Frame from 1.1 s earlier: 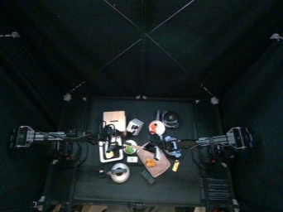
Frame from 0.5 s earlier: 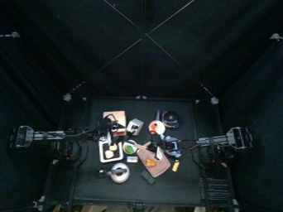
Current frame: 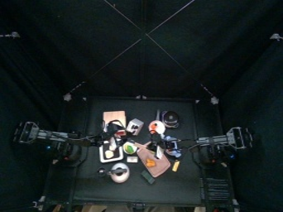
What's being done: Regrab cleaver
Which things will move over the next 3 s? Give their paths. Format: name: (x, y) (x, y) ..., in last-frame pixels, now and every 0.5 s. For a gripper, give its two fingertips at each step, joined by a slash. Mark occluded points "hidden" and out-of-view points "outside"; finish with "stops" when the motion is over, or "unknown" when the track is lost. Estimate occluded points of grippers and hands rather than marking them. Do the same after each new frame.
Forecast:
cleaver with wooden handle: (135, 145) (135, 145) (136, 147) (136, 150) (136, 152) stops
left gripper: (122, 145)/(129, 138) (123, 144)/(127, 136) (124, 147)/(128, 139) (126, 151)/(129, 143) (127, 154)/(130, 147) (129, 153)/(130, 149) (130, 153)/(130, 151)
right gripper: (145, 149)/(146, 146) (145, 149)/(146, 146) (145, 150)/(146, 148) (145, 153)/(146, 150) stops

